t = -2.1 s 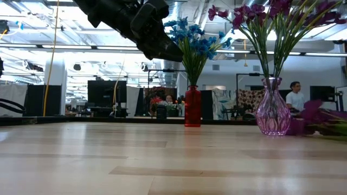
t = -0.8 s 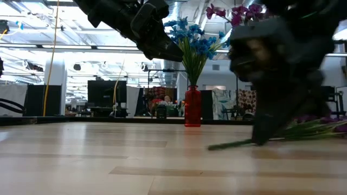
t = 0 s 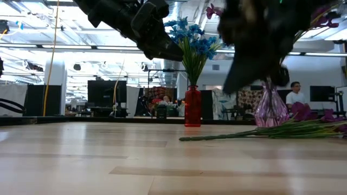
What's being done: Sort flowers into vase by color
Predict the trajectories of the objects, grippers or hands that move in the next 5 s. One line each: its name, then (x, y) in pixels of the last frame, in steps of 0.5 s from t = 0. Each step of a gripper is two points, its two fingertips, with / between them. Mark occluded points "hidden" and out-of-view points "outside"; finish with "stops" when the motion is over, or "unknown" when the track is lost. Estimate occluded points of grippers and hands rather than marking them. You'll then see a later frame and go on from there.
purple flower bunch: (293, 127) (293, 127) (293, 127) (293, 127) (293, 127) (293, 127) (293, 127) (293, 127) (299, 119) (314, 80) (330, 34)
robot's left gripper: (182, 60)/(183, 55) (185, 53)/(187, 47) (193, 34)/(194, 25) (219, 24)/(223, 12) (273, 72)/(285, 67) (262, 114)/(275, 116) (260, 134)/(275, 135) (260, 139)/(266, 140) (275, 128)/(275, 128) (296, 78)/(296, 78) (298, 3)/(298, 3)
robot's right gripper: (224, 94)/(225, 95) outside outside outside outside outside outside outside outside outside outside

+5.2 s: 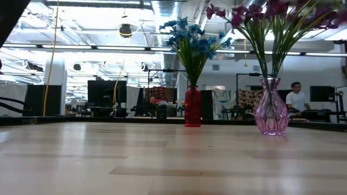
purple flower bunch: (336, 15) (323, 8) hidden hidden hidden hidden hidden hidden hidden hidden hidden
purple flower bunch: (253, 43) (253, 43) (253, 42) (252, 40) (248, 37) (249, 36) (252, 35) (255, 34) stops
purple flower bunch: (291, 38) (291, 37) (290, 37) (276, 34) (258, 32) (260, 33) (263, 33) (265, 33) stops

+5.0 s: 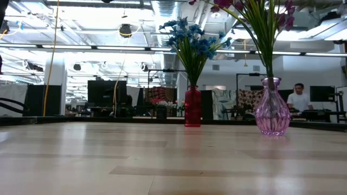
purple flower bunch: hidden hidden (200, 4) (204, 6) hidden hidden hidden hidden (300, 22) (290, 17) (280, 14)
purple flower bunch: (257, 33) (257, 33) (257, 33) (260, 33) (262, 34) stops
robot's right gripper: outside outside outside outside outside outside outside outside outside outside outside/(271, 1)

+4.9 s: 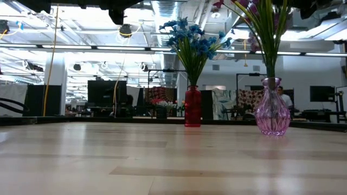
purple flower bunch: (282, 14) (276, 16) (275, 18) (276, 19) (279, 21) (281, 22) (282, 22) (282, 24) (284, 25) (287, 28) (290, 32)
purple flower bunch: (271, 35) (270, 33) (269, 33) (270, 33) (272, 33) (275, 33) (276, 33) stops
pink glass vase: (273, 109) (273, 109) (272, 109) (272, 109) (273, 109) (278, 109) stops
robot's right gripper: outside (270, 3)/(269, 4) (267, 9)/(266, 10) (269, 3)/(268, 4) (270, 12)/(270, 13) (267, 24)/(267, 25) (267, 23)/(267, 25) (269, 21)/(268, 25) (274, 17)/(271, 28) (288, 24)/(280, 35) (303, 31)/(291, 41)

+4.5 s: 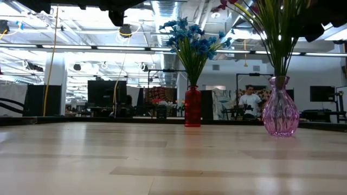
purple flower bunch: (287, 28) (290, 32) (291, 33) (291, 34) (289, 33) (287, 31) (289, 32) (289, 32) (289, 33) (289, 33) (287, 36)
robot's left gripper: outside outside outside (142, 17)/(142, 17) (141, 28)/(141, 28) (124, 39)/(124, 39) (110, 42)/(110, 42) (106, 42)/(106, 42) (106, 44)/(106, 44) stops
robot's right gripper: (288, 24)/(280, 35) (303, 31)/(291, 41) (310, 36)/(298, 45) (315, 27)/(306, 35) (310, 13)/(309, 14) (302, 6)/(301, 7) (294, 17)/(293, 18) (306, 17)/(304, 18) (299, 33)/(298, 34) (294, 42)/(293, 43) (277, 44)/(276, 45)

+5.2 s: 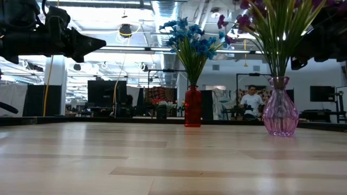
robot's left gripper: (106, 45)/(106, 45) (107, 49)/(107, 49) (105, 56)/(105, 56) (95, 47)/(95, 47) (95, 48)/(95, 48) (91, 44)/(91, 44) (92, 50)/(92, 50) stops

